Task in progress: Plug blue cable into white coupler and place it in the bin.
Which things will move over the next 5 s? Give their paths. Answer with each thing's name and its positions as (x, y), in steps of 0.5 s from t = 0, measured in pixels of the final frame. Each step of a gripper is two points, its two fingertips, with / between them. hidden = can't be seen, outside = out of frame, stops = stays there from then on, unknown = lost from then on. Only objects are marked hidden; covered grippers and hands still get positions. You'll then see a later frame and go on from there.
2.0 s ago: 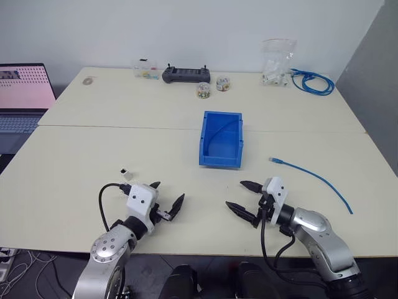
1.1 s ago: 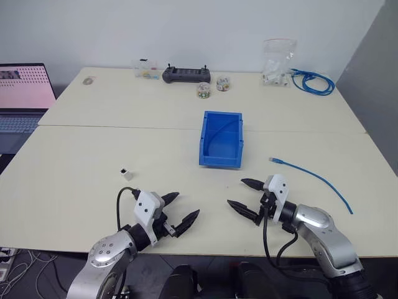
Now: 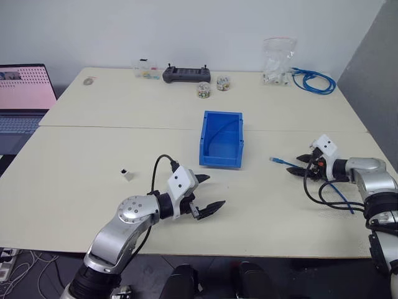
short blue ethernet cable: (317, 177) (313, 183) (271, 211) (246, 207) (246, 207) (246, 207) (248, 209) (266, 189) (281, 165) (290, 145) (291, 140)
left gripper: (210, 177)/(226, 201) (211, 181)/(225, 207) (181, 200)/(190, 230) (168, 208)/(177, 237) (182, 189)/(190, 216) (195, 194)/(197, 213) (200, 205)/(201, 211) (215, 196)/(216, 201) (228, 186)/(230, 189) (230, 179)/(232, 181) (230, 178)/(233, 181)
right gripper: (296, 158)/(286, 169) (287, 167)/(286, 169) (239, 204)/(238, 206) (212, 197)/(213, 206) (229, 198)/(229, 221) (234, 199)/(231, 221) (238, 201)/(236, 226) (239, 200)/(235, 223) (240, 192)/(233, 209) (239, 171)/(231, 179) (232, 166)/(228, 171)

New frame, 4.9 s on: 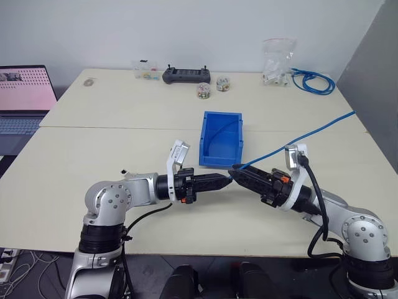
short blue ethernet cable: (291, 143) (292, 131) (294, 133) (291, 133) (294, 132) (287, 134) stops
white coupler: (126, 174) (126, 174) (126, 174) (126, 174) (126, 174) (126, 174) (126, 174) (126, 175) (125, 175) (124, 175) (147, 185)
left gripper: (230, 178)/(233, 181) (230, 179)/(233, 182) (231, 174)/(234, 179) (221, 176)/(229, 187) (188, 193)/(201, 209) (146, 199)/(166, 209) (117, 189)/(141, 197) (115, 180)/(137, 188) (122, 171)/(141, 179) (129, 166)/(141, 172) (157, 179)/(163, 184)
right gripper: (232, 166)/(228, 171) (231, 168)/(229, 171) (229, 169)/(228, 171) (231, 164)/(229, 167) (235, 162)/(233, 164) (232, 163)/(230, 166) (230, 164)/(228, 166) (230, 164)/(227, 167) (229, 165)/(227, 168) (229, 166)/(227, 169) (230, 168)/(228, 171)

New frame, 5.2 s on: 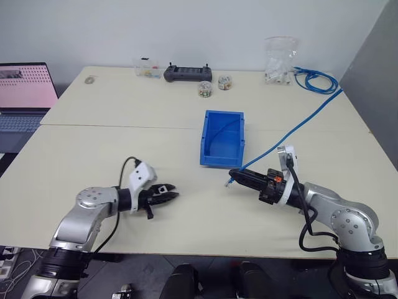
short blue ethernet cable: (285, 137) (286, 140) (279, 143) (276, 145) (266, 148) (253, 151) (241, 154) (226, 172) (220, 177) (216, 179) (214, 181)
white coupler: (163, 191) (191, 204) (196, 205) (197, 206) (199, 206) (202, 206) (205, 206) (205, 206) (205, 206) (205, 207) (205, 209)
left gripper: (175, 187)/(180, 194) (204, 203)/(206, 211) (210, 202)/(212, 217) (212, 201)/(214, 222) (210, 200)/(212, 219) (211, 202)/(212, 217) (211, 204)/(213, 214) stops
right gripper: (231, 170)/(228, 173) (234, 176)/(232, 181) (230, 179)/(228, 184) (228, 181)/(227, 186) (223, 182)/(221, 187) (215, 184)/(214, 189) (208, 186)/(207, 191) (204, 193)/(203, 198) (201, 195)/(201, 200) (201, 197)/(201, 202) (201, 199)/(201, 204)

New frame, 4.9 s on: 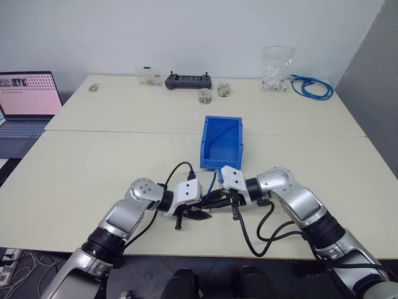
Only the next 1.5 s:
short blue ethernet cable: (213, 181) (214, 179) (220, 156) (226, 86)
white coupler: (205, 209) (205, 210) (207, 197) (214, 143)
left gripper: (211, 206)/(213, 216) (209, 204)/(210, 221) (195, 197)/(198, 220) (182, 184)/(188, 205)
right gripper: (201, 199)/(201, 204) (201, 199)/(201, 204) (203, 181)/(203, 186) (210, 126)/(210, 130)

